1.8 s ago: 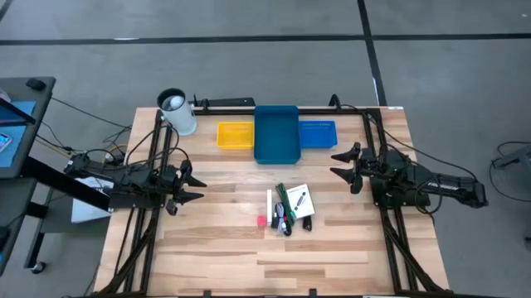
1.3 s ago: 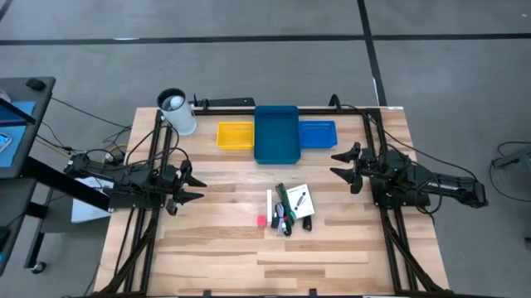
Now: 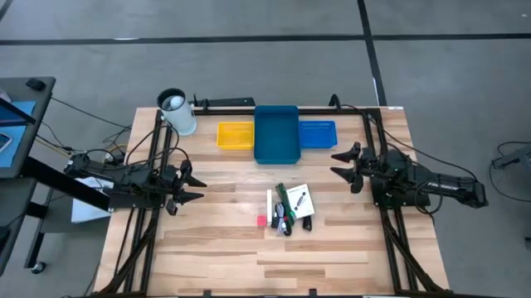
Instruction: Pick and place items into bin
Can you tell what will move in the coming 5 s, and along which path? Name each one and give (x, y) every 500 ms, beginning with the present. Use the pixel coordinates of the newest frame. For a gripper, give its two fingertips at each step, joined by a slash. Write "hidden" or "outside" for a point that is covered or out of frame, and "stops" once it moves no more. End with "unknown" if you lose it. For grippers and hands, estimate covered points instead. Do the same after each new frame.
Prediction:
robot's right gripper: (330, 167)/(330, 157) (328, 167)/(328, 165) (322, 184)/(325, 183) (322, 188)/(325, 187) (322, 194)/(326, 193) (319, 194)/(323, 194) (313, 197)/(318, 197) (310, 200)/(315, 199) (306, 201)/(312, 200) stops

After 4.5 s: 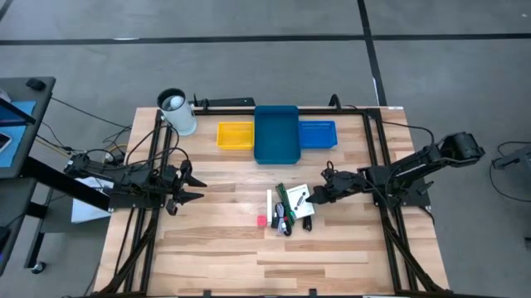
white box with product picture: (300, 201) (300, 201) (300, 201) (300, 201) (300, 201) (298, 202) (295, 205) (295, 205) (298, 200) (286, 169) (278, 136)
robot's right gripper: (305, 200)/(311, 199) (305, 198)/(311, 197) (305, 200)/(311, 199) (305, 200)/(311, 199) (307, 200)/(311, 199) (306, 202)/(309, 202) (303, 205)/(304, 205) (304, 206)/(305, 205) (307, 200)/(308, 199) (295, 167)/(296, 167) (286, 137)/(287, 136)

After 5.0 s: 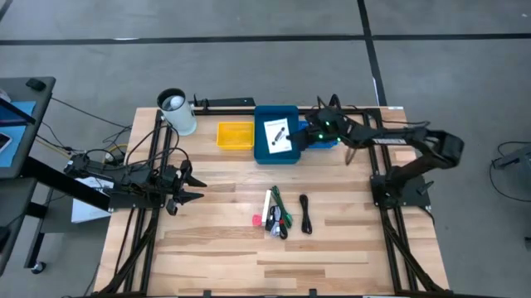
white box with product picture: (278, 136) (282, 139) (283, 143) (277, 149) stops
robot's left gripper: (206, 187)/(204, 195) (206, 187)/(204, 195) (206, 187)/(204, 195) (206, 187)/(204, 195) (206, 187)/(204, 195) (206, 187)/(204, 195) (206, 187)/(204, 195) (206, 187)/(204, 195) (207, 184)/(204, 193) (193, 156)/(193, 165) (208, 147)/(209, 158)
robot's right gripper: (286, 137)/(287, 136) (288, 130)/(290, 129) (287, 130)/(290, 129) (279, 131)/(282, 126) (288, 154)/(285, 144) (293, 190)/(287, 183) (293, 192)/(289, 186) (311, 173)/(308, 166) (316, 149)/(317, 141) stops

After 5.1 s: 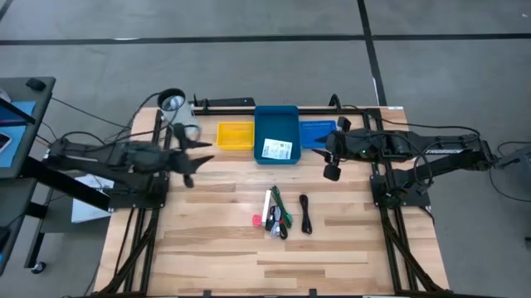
robot's left gripper: (214, 144)/(215, 154) (244, 160)/(239, 167) (254, 180)/(247, 186) (261, 189)/(253, 193) (265, 189)/(257, 193) (269, 196)/(261, 200) (267, 201)/(259, 203) (273, 201)/(265, 204) (277, 195)/(269, 199) (284, 196)/(276, 199) (278, 198)/(270, 201)
robot's right gripper: (312, 149)/(314, 142) (312, 148)/(314, 141) (315, 150)/(317, 143) (325, 156)/(326, 149) (331, 156)/(332, 149) (333, 156)/(334, 149) (334, 157)/(335, 150) (334, 157)/(335, 150) (334, 157)/(335, 150) (336, 160)/(336, 153) (337, 162)/(337, 155)

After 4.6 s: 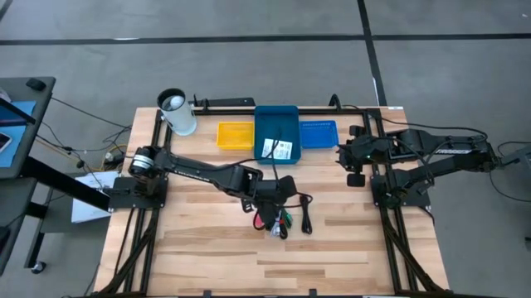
robot's left gripper: (284, 197)/(275, 200) (276, 198)/(268, 201) (272, 202)/(264, 204) (270, 200)/(261, 203) (269, 202)/(260, 204) stops

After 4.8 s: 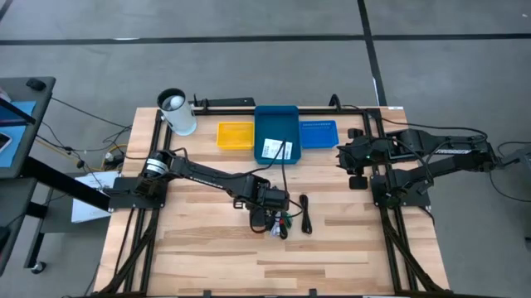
slim white box: hidden hidden hidden hidden (280, 184) (297, 132) (279, 78) (276, 69) (279, 78) (280, 84) (281, 90)
robot's left gripper: (271, 204)/(262, 204) (272, 203)/(264, 203) (269, 202)/(266, 202) (270, 194)/(268, 194) (285, 177)/(283, 178) (288, 123)/(287, 125) (266, 73)/(266, 75) (264, 68)/(265, 70) (269, 82)/(270, 84) (271, 90)/(271, 91) (275, 93)/(275, 95)

